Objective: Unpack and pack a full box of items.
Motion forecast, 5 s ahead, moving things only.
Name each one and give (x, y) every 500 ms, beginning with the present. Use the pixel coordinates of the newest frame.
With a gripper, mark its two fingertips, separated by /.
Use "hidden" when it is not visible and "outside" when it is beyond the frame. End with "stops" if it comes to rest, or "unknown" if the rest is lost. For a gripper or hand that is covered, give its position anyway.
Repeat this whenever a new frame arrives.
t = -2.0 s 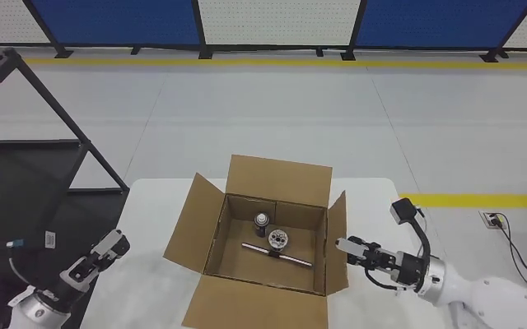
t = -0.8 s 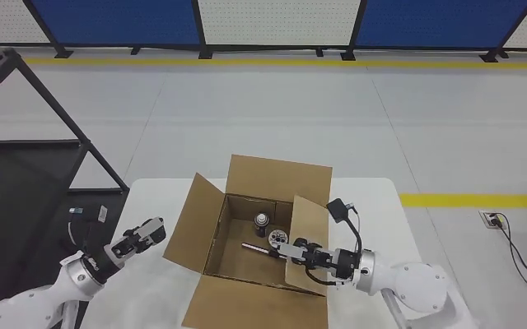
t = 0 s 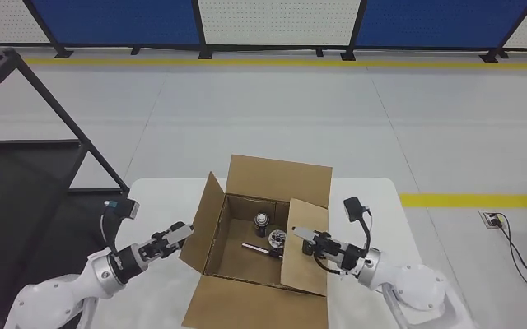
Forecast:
robot's left gripper: (188, 231)/(191, 228) (220, 241)/(227, 233) (225, 241)/(235, 229) (233, 247)/(248, 235) (233, 249)/(251, 236) (233, 248)/(251, 235) (231, 245)/(244, 236) (232, 251)/(247, 240) (222, 238)/(232, 233) (200, 234)/(204, 232) (170, 218)/(165, 201)
robot's right gripper: (293, 227)/(305, 241) (292, 232)/(304, 246) (284, 239)/(299, 250) (289, 235)/(302, 249) (277, 240)/(296, 253) (278, 240)/(296, 253) (283, 243)/(295, 253) (299, 256)/(300, 256) outside/(331, 305) outside/(340, 308) outside

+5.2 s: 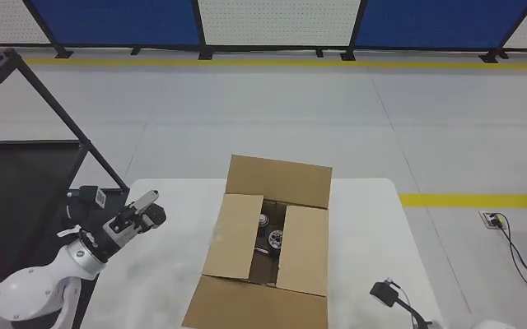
cardboard box: (265, 245) (268, 238) (270, 233) (270, 233) (270, 233) (270, 233) (270, 233) (270, 233) (271, 234) (272, 235) (273, 243)
robot's left gripper: (161, 210)/(155, 192) (157, 196)/(150, 172) (176, 204)/(182, 184) (175, 204)/(182, 183) (182, 175)/(193, 158) (190, 176)/(203, 160) (199, 169)/(216, 159) (216, 169)/(237, 165) (224, 167)/(246, 163) (231, 170)/(249, 167) (234, 174)/(248, 177)
robot's right gripper: outside outside (336, 326)/(309, 305) (319, 290)/(305, 278) (322, 292)/(310, 282) (316, 287)/(307, 278) (315, 287)/(305, 280) (321, 290)/(310, 282) (322, 295)/(312, 285) (324, 294)/(314, 285) (321, 270)/(313, 269)

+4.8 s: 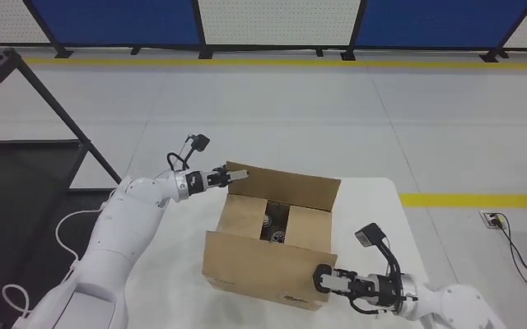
cardboard box: (273, 239) (273, 251) (278, 257) stops
robot's left gripper: (232, 172)/(247, 173) (234, 179)/(248, 188) (232, 192)/(243, 207) (230, 201)/(235, 221) (235, 220)/(238, 240) (235, 225)/(239, 246) (235, 225)/(239, 246) (232, 215)/(233, 235) (221, 200)/(216, 216) (218, 196)/(208, 207) (218, 195)/(207, 206)
robot's right gripper: (323, 280)/(315, 276) (315, 264)/(310, 265) (310, 260)/(306, 263) (312, 255)/(307, 259) (317, 239)/(312, 249) (321, 232)/(319, 246) (320, 227)/(320, 247) (318, 228)/(319, 246) (324, 229)/(324, 247) stops

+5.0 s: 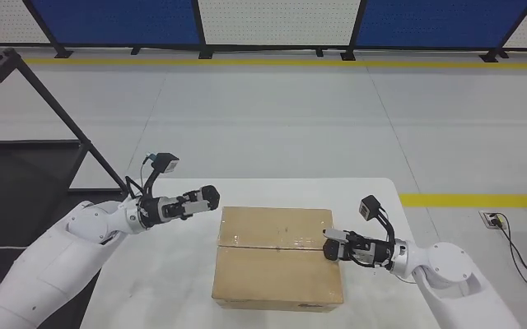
clear tape strip: hidden hidden hidden hidden hidden hidden hidden (176, 264) (165, 255) (156, 250) (145, 257)
robot's left gripper: (218, 195)/(207, 206) (209, 213)/(196, 229) (198, 246)/(176, 266) (188, 248)/(161, 263) (178, 295)/(141, 292) (189, 285)/(164, 267) (192, 274)/(171, 258) (171, 263)/(142, 255) (155, 245)/(120, 241) (146, 238)/(108, 239) (126, 248)/(82, 259)

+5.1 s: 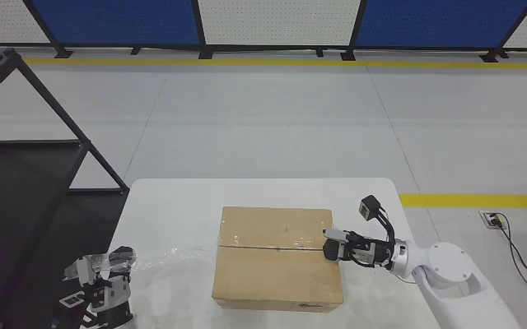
clear tape strip: (143, 259) (151, 250) (156, 243) (159, 238) (164, 233) (172, 228) (182, 225) (194, 223) (215, 223) (229, 222) (251, 231)
robot's left gripper: (123, 249)/(78, 261) (130, 239)/(83, 251) (142, 228)/(94, 241) (151, 219)/(103, 234) (158, 216)/(109, 236) (180, 211)/(138, 224) (197, 212)/(156, 226) (213, 209)/(175, 221) (231, 211)/(200, 222) (240, 208)/(213, 221) (252, 208)/(230, 219)

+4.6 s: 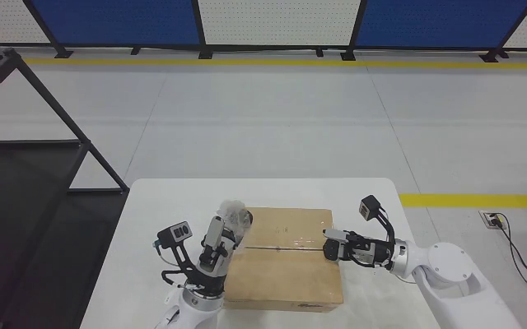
clear tape strip: (232, 222) (255, 233) (278, 243) (287, 248) stops
robot's left gripper: (242, 208)/(216, 220) (252, 207)/(230, 218) (249, 203)/(228, 213) (249, 203)/(227, 212) (239, 204)/(214, 214) (241, 206)/(218, 215) (243, 207)/(221, 217) (241, 208)/(217, 218) stops
robot's right gripper: (325, 229)/(325, 248) (325, 229)/(325, 248) (325, 229)/(325, 248) (324, 230)/(324, 248) (330, 230)/(329, 248) (337, 236)/(333, 255) (342, 240)/(336, 261) (337, 235)/(333, 255) (337, 237)/(334, 256) (331, 239)/(332, 255) (335, 236)/(336, 259)

